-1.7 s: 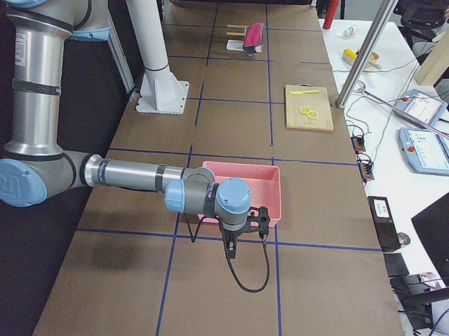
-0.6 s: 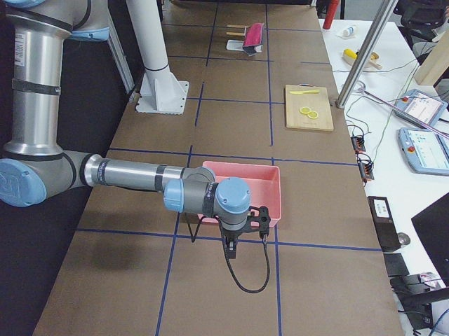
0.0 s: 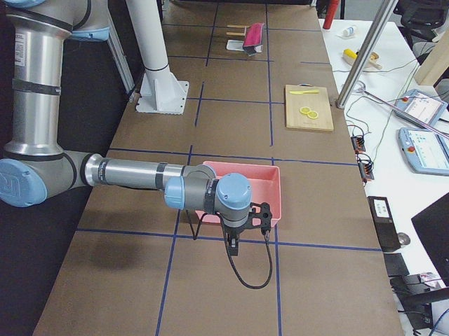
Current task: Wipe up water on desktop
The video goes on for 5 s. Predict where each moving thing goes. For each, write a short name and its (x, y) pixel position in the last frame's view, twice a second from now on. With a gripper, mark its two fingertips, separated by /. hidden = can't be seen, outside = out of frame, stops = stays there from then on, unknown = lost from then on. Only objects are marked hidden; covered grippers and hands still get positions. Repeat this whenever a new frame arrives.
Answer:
robot's left gripper: outside outside (264, 1)/(264, 2) (261, 11)/(264, 11) (260, 14)/(264, 15) (260, 16)/(265, 16) (262, 16)/(269, 15) (261, 22)/(269, 20) (257, 26)/(264, 25) (258, 27)/(263, 27) (258, 29)/(259, 29)
robot's right gripper: (234, 223)/(234, 249) (236, 220)/(236, 246) (238, 214)/(238, 240) (240, 210)/(240, 236) (242, 206)/(243, 231) (244, 204)/(245, 229) stops

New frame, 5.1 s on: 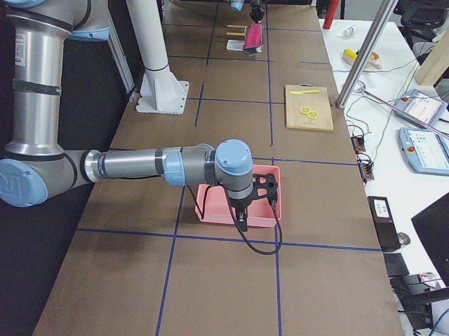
pink and grey cloth: (253, 39) (259, 33) (265, 27) (276, 23) (286, 20) (289, 29) (291, 38) (285, 45) (277, 51) (267, 56) (255, 57)
robot's left gripper: (258, 29)/(258, 29) (262, 21)/(262, 21) (270, 6)/(271, 6) outside outside (296, 11)/(296, 11) (298, 17)/(298, 17) (294, 27)/(295, 27) (288, 32)/(288, 32) (270, 33)/(270, 33) (259, 36)/(259, 36)
robot's right gripper: (242, 201)/(244, 227) (244, 199)/(246, 224) (246, 197)/(248, 222) (254, 179)/(258, 203) (268, 133)/(275, 155) (273, 87)/(280, 106) (258, 62)/(266, 78) (245, 52)/(253, 64) stops

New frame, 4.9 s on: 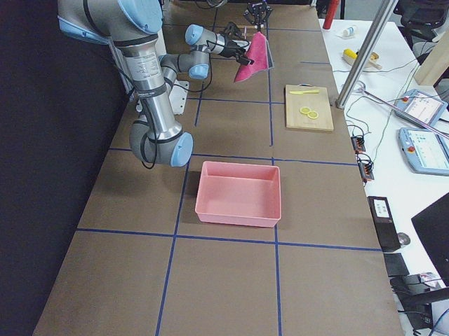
pink and grey cloth: (255, 57) (254, 56) (253, 55) (253, 55) (250, 61) (248, 66) (247, 69) (247, 74) (244, 82) (238, 92) (232, 101)
robot's left gripper: (259, 36)/(259, 36) (258, 36)/(258, 36) (256, 34)/(256, 34) (256, 35)/(256, 35) (253, 33)/(257, 32) (244, 30)/(263, 27) (248, 32)/(267, 28) (257, 27)/(273, 25) (253, 12)/(266, 12) (251, 7)/(259, 12) (251, 5)/(254, 13)
robot's right gripper: (246, 52)/(253, 62) (246, 52)/(253, 62) (249, 55)/(252, 60) (250, 57)/(251, 57) (250, 56)/(250, 57) (250, 56)/(251, 57) (251, 60)/(251, 60) (251, 65)/(251, 66) (251, 73)/(251, 73) (243, 85)/(243, 86) (232, 98)/(232, 98)

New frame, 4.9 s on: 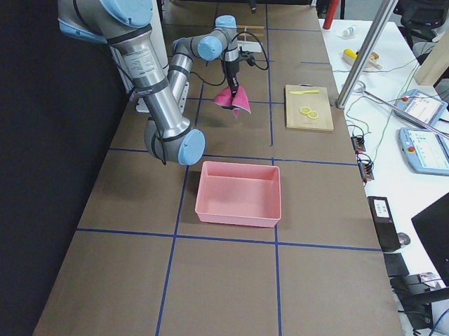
pink and grey cloth: (233, 100) (229, 107) (225, 114) (230, 120) (238, 125) (245, 131) (239, 129) (227, 123) (218, 119) (229, 125) (240, 132)
robot's left gripper: (250, 6)/(254, 14) outside/(255, 5) outside outside stops
robot's right gripper: (234, 97)/(234, 97) (222, 105)/(222, 105) (219, 115)/(219, 115) (239, 130)/(239, 130) (253, 143)/(253, 143) (248, 138)/(248, 138) (226, 127)/(226, 128) (205, 116)/(204, 117) (209, 120)/(209, 120) (223, 129)/(223, 129) (239, 137)/(239, 137)

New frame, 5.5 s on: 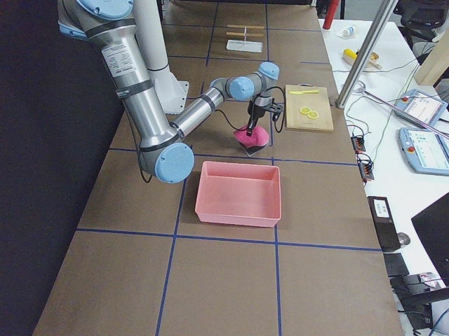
pink and grey cloth: (251, 139) (249, 149) (247, 159) (244, 169) (244, 190) (244, 195) stops
robot's left gripper: outside outside outside outside/(267, 0) outside/(266, 1) outside/(265, 1) outside/(265, 1) outside/(264, 2) outside outside outside
robot's right gripper: (249, 135)/(249, 135) (252, 123)/(252, 124) (243, 139)/(243, 140) (243, 165)/(243, 165) (245, 168)/(246, 176) (244, 165)/(245, 185) (247, 197)/(249, 220) (253, 200)/(254, 224) (254, 200)/(253, 224) (251, 204)/(248, 229) (249, 210)/(246, 235)

